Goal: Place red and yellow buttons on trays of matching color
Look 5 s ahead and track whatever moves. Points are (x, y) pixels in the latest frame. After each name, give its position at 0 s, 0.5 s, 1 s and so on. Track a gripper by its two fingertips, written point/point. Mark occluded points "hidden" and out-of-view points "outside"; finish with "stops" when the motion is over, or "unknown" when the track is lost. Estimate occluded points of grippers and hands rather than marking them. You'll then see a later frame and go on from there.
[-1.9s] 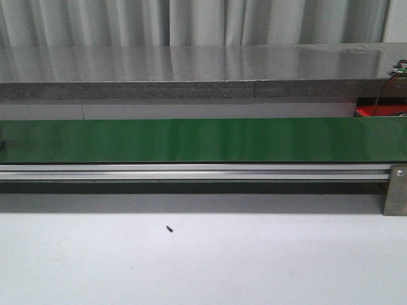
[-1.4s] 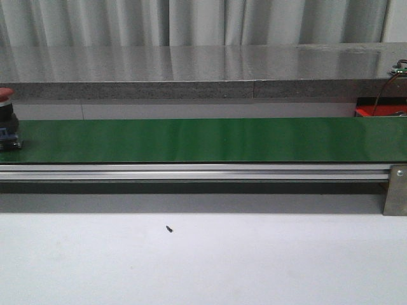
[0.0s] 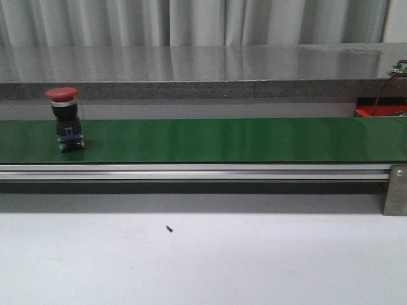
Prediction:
red push button: (66, 119) (91, 119) (116, 119) (138, 119) (161, 119) (184, 119) (206, 119) (226, 118) (248, 118) (272, 118) (298, 110)
yellow push button: hidden hidden hidden hidden hidden hidden (5, 120) (19, 119) (36, 117) (58, 117) (79, 117)
robot's right gripper: outside outside outside outside outside outside outside outside outside (314, 60)/(354, 64) (284, 106)/(318, 102)

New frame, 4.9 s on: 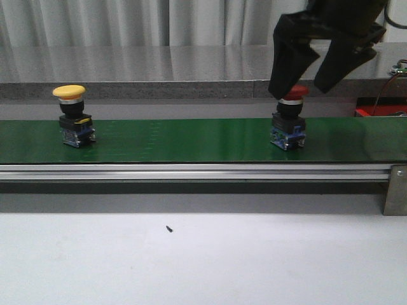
red push button: (289, 118) (335, 79) (362, 56) hidden hidden hidden hidden hidden hidden hidden hidden
yellow push button: (74, 117) (97, 117) (118, 116) (137, 116) (158, 116) (179, 116) (200, 116) (223, 116) (245, 115) (267, 115) (289, 107)
robot's right gripper: (284, 92)/(319, 90) (296, 108)/(314, 107) outside outside outside outside outside (297, 2)/(330, 8) (253, 42)/(286, 43) (254, 79)/(287, 79) (274, 117)/(292, 114)

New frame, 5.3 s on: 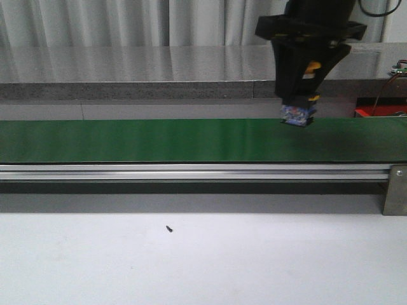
robot's right gripper: (290, 94)/(309, 92) outside outside outside outside outside outside outside outside stops

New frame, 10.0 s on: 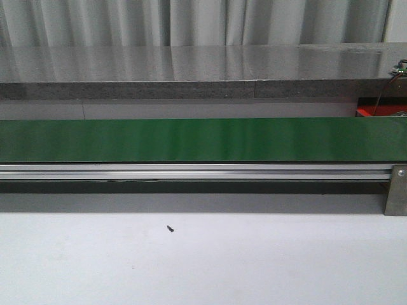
yellow push button: hidden hidden hidden hidden hidden hidden (3, 128) (10, 128) (24, 128) (45, 128) (68, 128)

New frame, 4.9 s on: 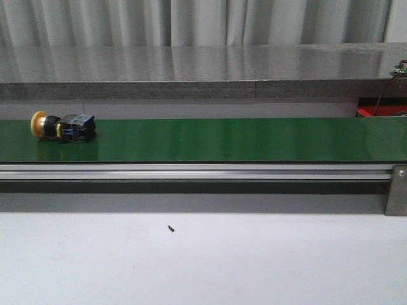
yellow push button: (64, 128) (83, 128) (102, 128) (121, 128) (142, 128) (164, 128) (186, 128) (209, 127) (230, 127) (252, 127) (270, 129)
yellow push button: hidden hidden hidden hidden hidden (3, 121) (13, 118) (33, 117) (53, 116) (76, 116) (96, 116)
robot's right gripper: outside outside outside outside outside outside outside (393, 8)/outside (293, 82)/(306, 74) (251, 112)/(262, 100) (255, 136)/(260, 129)

